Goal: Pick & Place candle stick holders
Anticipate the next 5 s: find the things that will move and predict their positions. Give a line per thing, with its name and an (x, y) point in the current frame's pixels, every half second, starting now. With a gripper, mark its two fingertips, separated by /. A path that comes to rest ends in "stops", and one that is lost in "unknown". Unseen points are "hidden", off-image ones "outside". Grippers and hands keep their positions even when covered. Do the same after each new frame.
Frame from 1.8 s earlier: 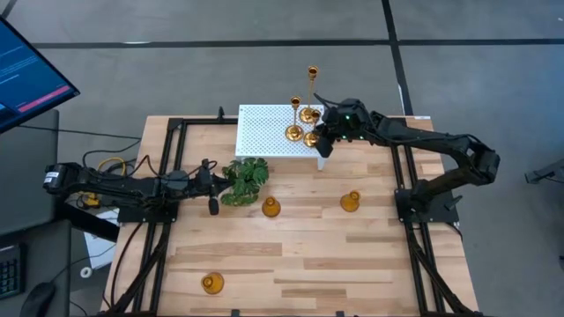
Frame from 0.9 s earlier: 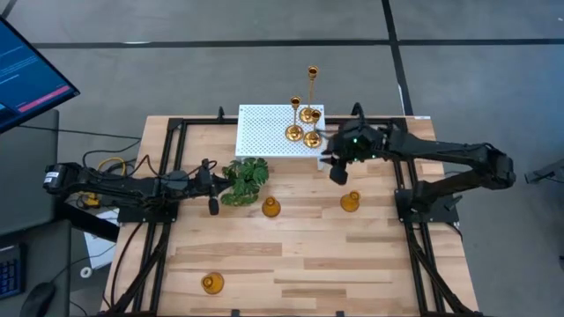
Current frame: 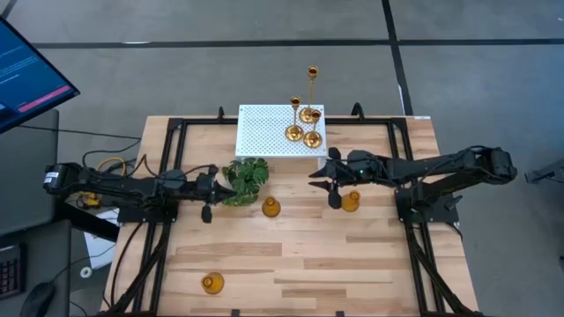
robot's left gripper: (236, 194)/(236, 194) (235, 202)/(235, 202) (250, 207)/(250, 207) (262, 204)/(262, 204) (260, 203)/(260, 203) (262, 207)/(262, 208) (264, 208)/(263, 210) (270, 201)/(267, 209) (271, 203)/(268, 211) (271, 204)/(270, 208) (270, 204)/(270, 205)

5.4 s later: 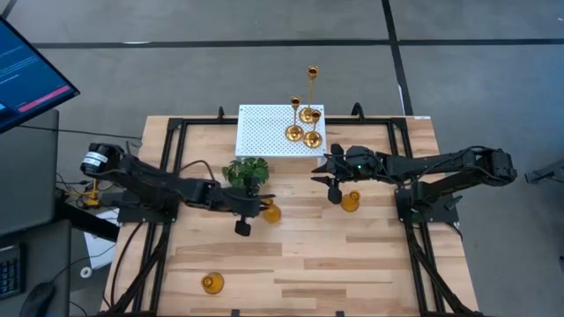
amber glass candle holder: (271, 211) (267, 181) (262, 143) (262, 114) (265, 115) (261, 121) stops
robot's left gripper: (269, 207)/(269, 207) (263, 188)/(263, 189) (254, 138)/(254, 138) (257, 110)/(258, 111) (262, 109)/(262, 109) (259, 114)/(259, 114) (260, 112)/(260, 115) (265, 111)/(265, 114) (262, 109)/(263, 112) (252, 120)/(253, 120) (257, 120)/(257, 120)

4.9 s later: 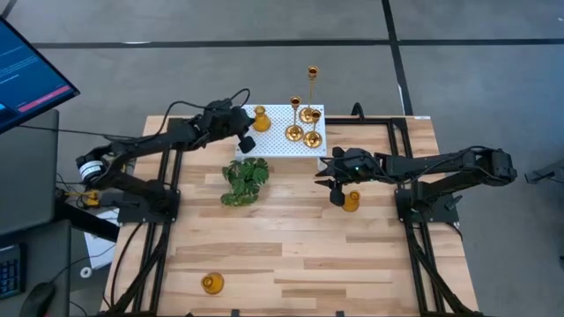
robot's left gripper: (255, 120)/(255, 120) (260, 121)/(260, 121) (258, 137)/(258, 137) (259, 181)/(259, 181) (257, 198)/(257, 198) stops
robot's right gripper: (315, 182)/(315, 177) (315, 182)/(315, 177) (315, 183)/(315, 177) (314, 187)/(314, 181) (329, 190)/(331, 186) (340, 199)/(341, 198) (343, 198)/(344, 197) (343, 205)/(348, 201) (340, 209)/(344, 206) (349, 205)/(353, 202) (349, 199)/(353, 195)

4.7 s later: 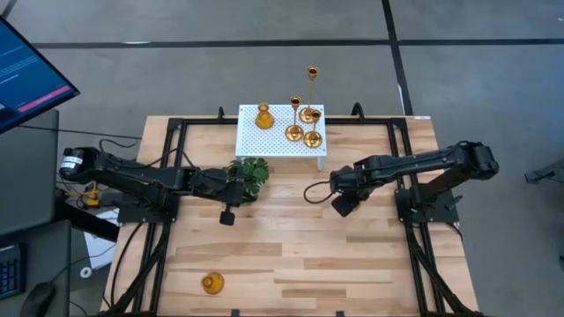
amber glass candle holder: (351, 202) (351, 202) (353, 201) (353, 201) (353, 201) (352, 201) (343, 196) (318, 195) (297, 178) (278, 163) (269, 153)
robot's left gripper: (255, 199)/(255, 199) (255, 199)/(255, 200) (255, 199)/(255, 200) (255, 199)/(255, 199) (255, 199)/(255, 200) (255, 199)/(255, 200) (255, 199)/(255, 200) (255, 199)/(255, 200) (255, 199)/(255, 200) (253, 192)/(253, 193) (233, 180)/(233, 180)
robot's right gripper: (350, 201)/(354, 197) (351, 199)/(355, 196) (354, 200)/(357, 197) (355, 199)/(356, 199) (353, 202)/(356, 199) (354, 201)/(355, 200) (343, 195)/(343, 195) (324, 187)/(324, 187) (295, 177)/(295, 176) (287, 157)/(287, 157) (275, 144)/(275, 143)

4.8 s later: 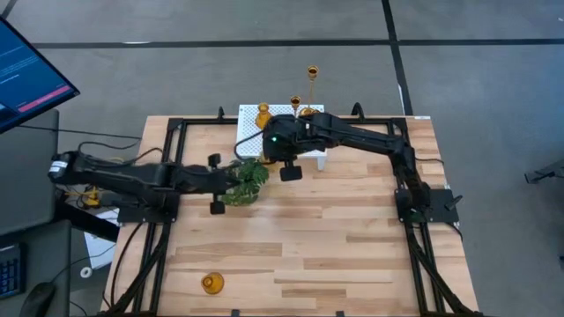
amber glass candle holder: (269, 157) (270, 149) (271, 141) (273, 138) stops
robot's left gripper: (240, 183)/(240, 183) (224, 176)/(224, 176) stops
robot's right gripper: (278, 151)/(277, 151) (269, 137)/(269, 136) (273, 135)/(273, 134) (274, 135)/(274, 133) (271, 135)/(271, 130) (269, 131)/(269, 126) (267, 130)/(267, 125) (291, 154)/(291, 154) (288, 159)/(288, 159) (303, 158)/(303, 158) (317, 167)/(317, 167)

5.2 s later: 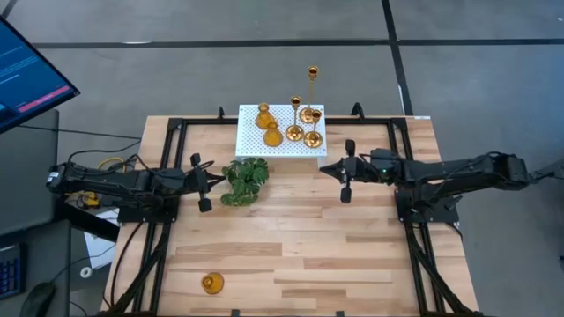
robot's right gripper: (319, 169)/(319, 169) (319, 167)/(319, 167) (317, 166)/(317, 166) (317, 166)/(317, 166) (317, 151)/(317, 151) (303, 145)/(303, 145) (308, 140)/(308, 140) (311, 135)/(311, 135) (312, 132)/(312, 132) (308, 138)/(308, 138) (317, 135)/(317, 135)

